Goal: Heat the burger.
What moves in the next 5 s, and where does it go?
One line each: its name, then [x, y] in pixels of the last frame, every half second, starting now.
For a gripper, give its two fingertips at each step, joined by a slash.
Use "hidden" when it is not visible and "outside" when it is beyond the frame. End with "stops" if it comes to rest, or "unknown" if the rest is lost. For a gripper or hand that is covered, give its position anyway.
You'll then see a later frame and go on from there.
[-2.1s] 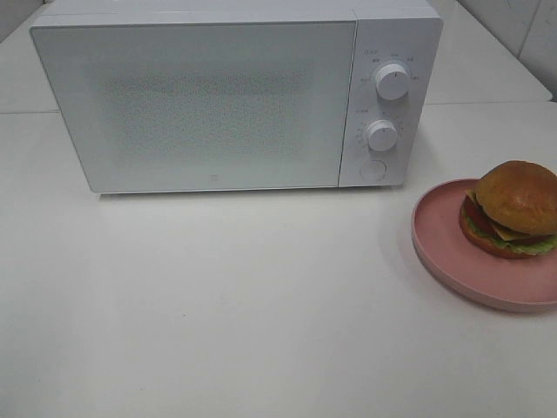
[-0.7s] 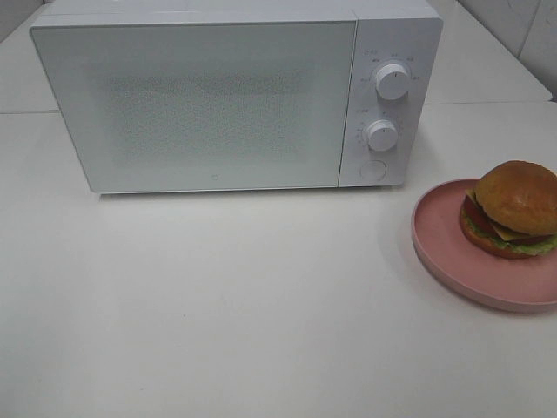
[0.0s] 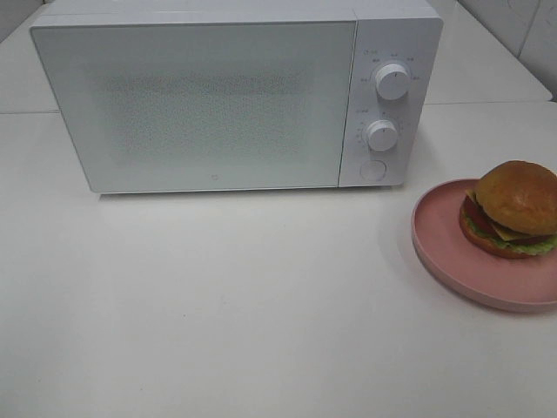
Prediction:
right gripper: outside outside outside outside outside outside outside [372, 127]/[374, 122] [359, 160]/[361, 155] [352, 176]/[354, 171] [349, 176]/[350, 170]

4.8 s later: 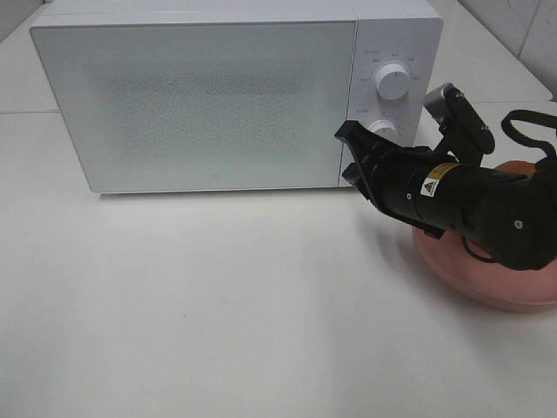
white microwave door: [202, 107] [202, 107] [202, 107] [202, 107] [202, 107] [202, 107] [193, 134] [151, 174] [127, 194] stops
right gripper: [345, 176]/[346, 171] [354, 175]/[355, 170] [361, 174]/[361, 168] [358, 166]/[358, 161] [368, 169]/[368, 164] [366, 172]/[366, 167] [366, 170]/[366, 166] [366, 168]/[366, 163] [358, 187]/[359, 182] [332, 199]/[333, 194] [300, 179]/[302, 172]

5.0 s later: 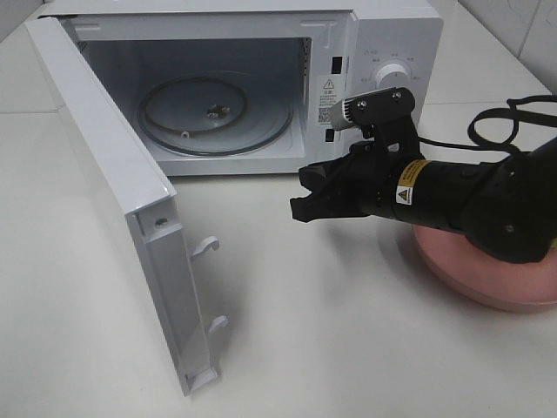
right gripper: [300, 179]/[302, 172] [341, 191]/[347, 185] [370, 203]/[389, 198] [373, 225]/[429, 205] [384, 261]/[443, 231] [394, 273]/[445, 246] [403, 280]/[447, 256] [408, 281]/[445, 261] [403, 283]/[447, 259] [399, 286]/[441, 264] [421, 277]/[437, 264]

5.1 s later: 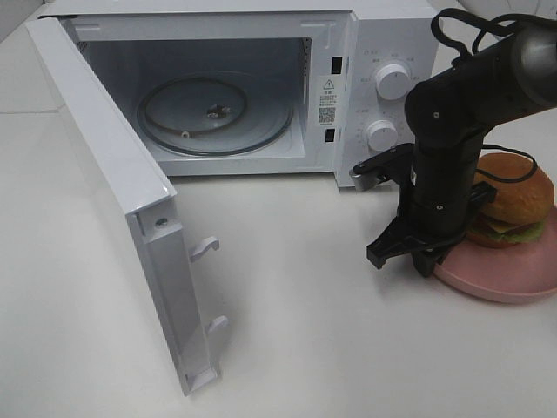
pink plate: [495, 239] [501, 250] [507, 260] [470, 264] [419, 249] [383, 243] [346, 237] [316, 209] [285, 181] [263, 169] [244, 157]
burger: [507, 200] [512, 211] [518, 222] [459, 221] [405, 212] [359, 212] [313, 212] [285, 181] [256, 151] [236, 140] [219, 130]
right gripper: [426, 275]/[436, 264] [444, 290]/[453, 278] [463, 304]/[470, 292] [466, 308]/[469, 294] [444, 287]/[446, 273] [420, 278]/[422, 265] [396, 269]/[399, 256] [369, 238]/[372, 225] [342, 206]/[346, 194] [319, 193]/[323, 181] [295, 181]/[299, 169]

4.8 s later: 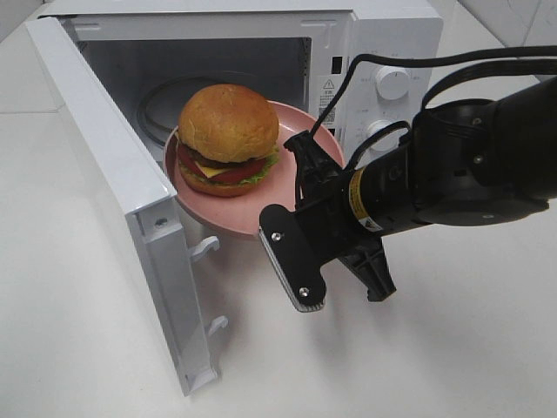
pink plate: [254, 169] [230, 140] [230, 131] [230, 122] [219, 122] [235, 111] stops
burger: [228, 141] [205, 113] [208, 104] [211, 94] [202, 92] [226, 80] [223, 85] stops
right gripper: [305, 193]/[310, 181] [279, 162]/[284, 150] [269, 152]/[273, 140] [259, 142]/[263, 131] [241, 143]/[245, 132] [246, 133]/[249, 122] [239, 138]/[245, 125] [236, 147]/[258, 128] [232, 156]/[271, 131] [255, 153]/[302, 128] [284, 148]/[338, 124]

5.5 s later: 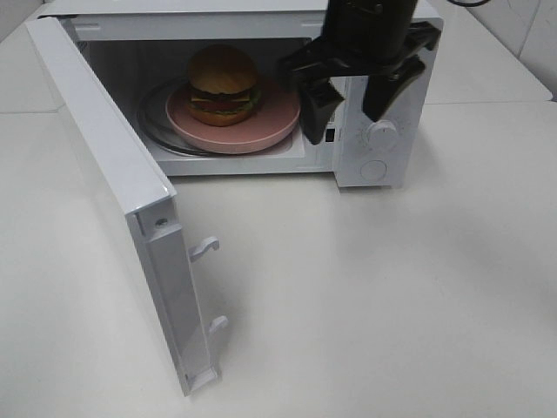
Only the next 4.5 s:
right gripper: [313, 142]/[373, 119] [462, 156]/[488, 135] outside outside outside outside outside outside outside outside

